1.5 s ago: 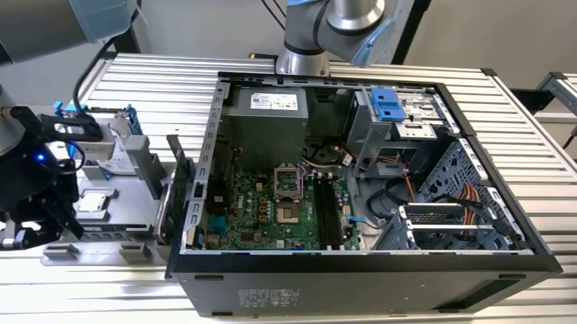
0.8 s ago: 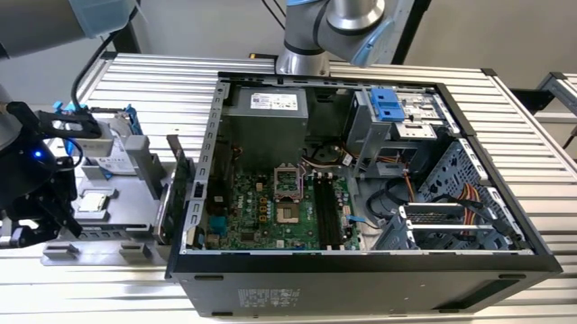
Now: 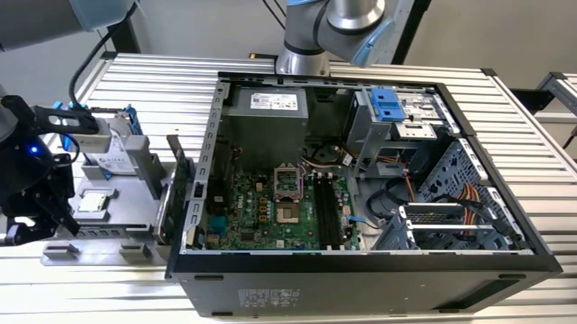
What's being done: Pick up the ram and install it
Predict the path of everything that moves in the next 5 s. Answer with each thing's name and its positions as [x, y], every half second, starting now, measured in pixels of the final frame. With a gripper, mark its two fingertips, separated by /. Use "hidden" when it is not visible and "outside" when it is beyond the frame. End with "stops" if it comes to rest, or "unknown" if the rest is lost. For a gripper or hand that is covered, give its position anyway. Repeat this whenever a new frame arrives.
RAM stick: [77, 232] [75, 230] [73, 228] [71, 225] [72, 221] [71, 215] [67, 209] [66, 205] [65, 202] [65, 199] [65, 196]
gripper: [69, 232]/[69, 232] [67, 231]/[67, 231] [64, 227]/[64, 227] [61, 223]/[61, 223] [64, 218]/[64, 218] [60, 211]/[60, 211] [57, 206]/[57, 206] [55, 203]/[55, 203] [55, 202]/[55, 202] [54, 200]/[54, 200] [58, 193]/[58, 193]

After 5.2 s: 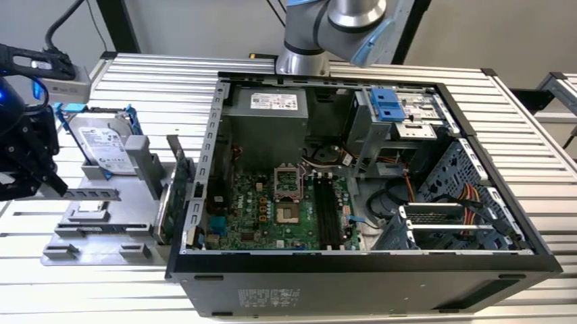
RAM stick: [65, 194] [61, 190] [59, 187] [59, 187] [59, 187] [56, 184] [52, 180] [46, 173] [42, 168] [35, 162] [31, 158]
gripper: [57, 191]/[57, 191] [51, 185]/[51, 185] [50, 184]/[50, 184] [50, 184]/[50, 184] [50, 184]/[50, 184] [47, 181]/[47, 181] [42, 175]/[42, 175] [36, 169]/[36, 169] [31, 163]/[31, 163] [26, 157]/[26, 157] [22, 152]/[22, 152]

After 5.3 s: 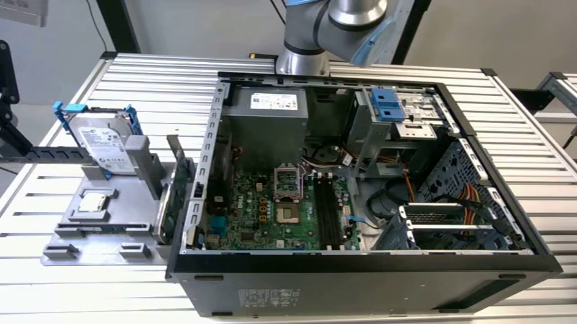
RAM stick: [28, 155] [23, 151] [20, 148] [18, 147] [17, 147] [17, 146] [17, 145] [20, 144] [32, 143] [43, 143] [53, 142]
gripper: [19, 149]/[19, 149] [16, 146]/[16, 146] [14, 143]/[14, 143] [13, 141]/[13, 141] [12, 141]/[12, 141] [11, 139]/[11, 139] [10, 139]/[10, 139] [12, 138]/[12, 138] [26, 138]/[26, 138] [38, 137]/[38, 137] [49, 137]/[49, 137]

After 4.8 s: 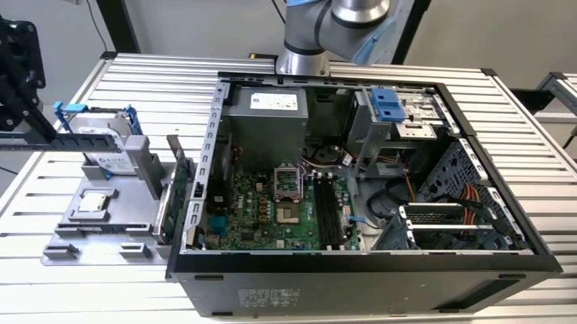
RAM stick: [49, 142] [58, 142] [67, 142] [74, 142] [81, 142] [89, 142] [93, 142] [97, 143] [101, 143] [103, 143] [105, 143]
gripper: [45, 137]/[45, 137] [55, 136]/[55, 136] [65, 136]/[65, 136] [74, 136]/[74, 136] [81, 136]/[81, 136] [89, 136]/[89, 136] [95, 136]/[95, 136] [98, 137]/[98, 137] [103, 137]/[103, 137] stops

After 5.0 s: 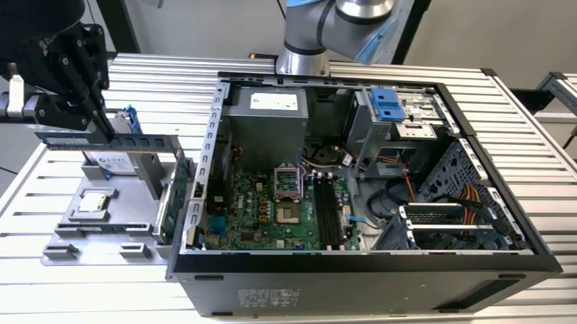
RAM stick: [105, 143] [117, 143] [127, 143] [136, 143] [145, 143] [154, 143] [163, 143] [171, 143] [178, 143] [184, 143] [190, 143]
gripper: [105, 137]/[105, 137] [117, 137]/[117, 137] [129, 137]/[129, 137] [139, 137]/[139, 137] [151, 137]/[151, 137] [158, 137]/[158, 137] [166, 138]/[166, 138] [173, 138]/[173, 138] [179, 138]/[179, 138] [186, 138]/[186, 138] [192, 138]/[192, 138]

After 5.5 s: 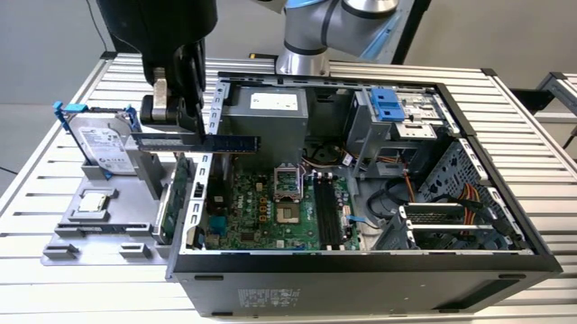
RAM stick: [197, 143] [203, 143] [210, 143] [216, 143] [221, 143] [226, 143] [231, 143] [236, 143] [240, 143] [245, 143] [249, 143]
gripper: [198, 138]/[198, 138] [204, 138]/[204, 138] [210, 138]/[210, 138] [215, 138]/[215, 138] [221, 138]/[221, 138] [227, 139]/[227, 139] [232, 139]/[232, 139] [237, 139]/[237, 139] [243, 139]/[243, 139] [249, 139]/[249, 139] [254, 139]/[254, 139]

